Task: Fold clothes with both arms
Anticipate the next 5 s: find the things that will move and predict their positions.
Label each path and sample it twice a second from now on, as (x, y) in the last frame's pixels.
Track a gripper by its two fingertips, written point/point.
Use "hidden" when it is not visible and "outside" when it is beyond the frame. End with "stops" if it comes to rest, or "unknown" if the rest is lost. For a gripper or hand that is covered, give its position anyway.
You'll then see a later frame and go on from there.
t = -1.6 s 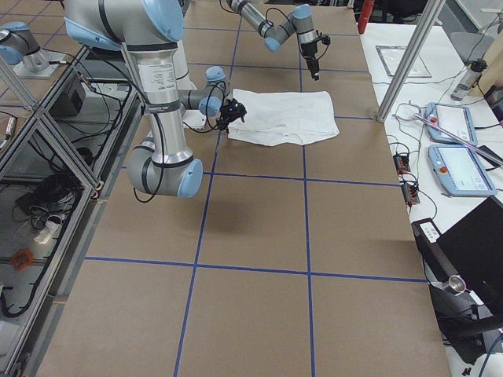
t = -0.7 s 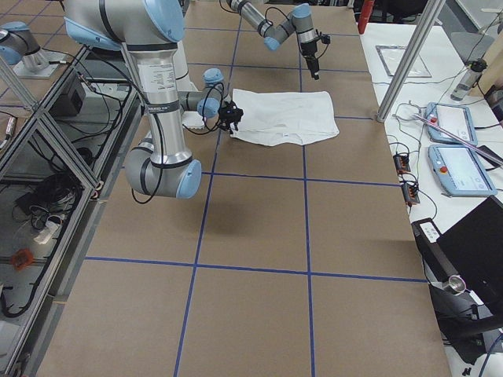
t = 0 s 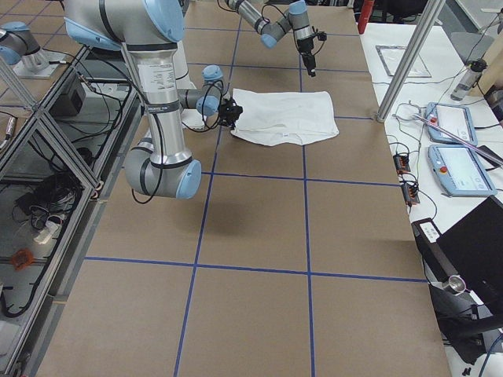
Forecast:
white garment: (284, 117) (281, 118) (278, 119) (275, 119) (275, 119) (275, 119) (273, 119) (272, 118) (271, 117) (277, 117) (280, 117)
robot's left gripper: (303, 74)/(306, 75) (267, 76)/(271, 76) (241, 86)/(246, 88) (230, 89)/(236, 92) (224, 91)/(230, 94) (225, 92)/(228, 94) (226, 91)/(226, 91) (214, 79)/(214, 79) (217, 69)/(217, 69) (253, 64)/(253, 64) (278, 72)/(278, 72)
robot's right gripper: (233, 128)/(233, 128) (226, 127)/(226, 128) (224, 127)/(224, 127) (224, 126)/(223, 126) (224, 124)/(223, 125) (224, 124)/(223, 124) (224, 124)/(223, 125) (220, 119)/(220, 119) (225, 102)/(224, 103) (260, 100)/(259, 100) (292, 105)/(291, 106)

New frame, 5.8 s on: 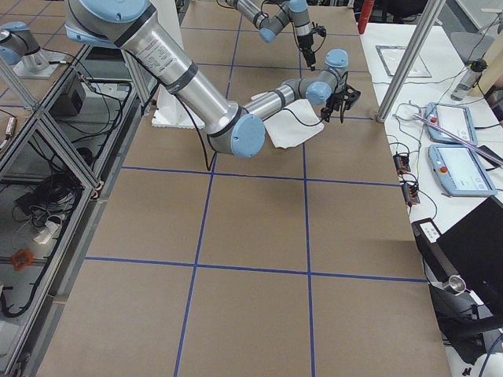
robot's left gripper: (310, 68)/(312, 71) (310, 60)/(312, 64) (312, 37)/(309, 43) (309, 11)/(303, 17) (303, 3)/(299, 10) outside/(298, 6) outside outside outside stops
robot's right gripper: (335, 112)/(327, 121) (343, 127)/(335, 142) (335, 161)/(336, 179) (313, 207)/(317, 229) (281, 224)/(284, 249) (273, 222)/(276, 248) (275, 221)/(278, 247) (277, 223)/(279, 248) (277, 220)/(280, 245) stops

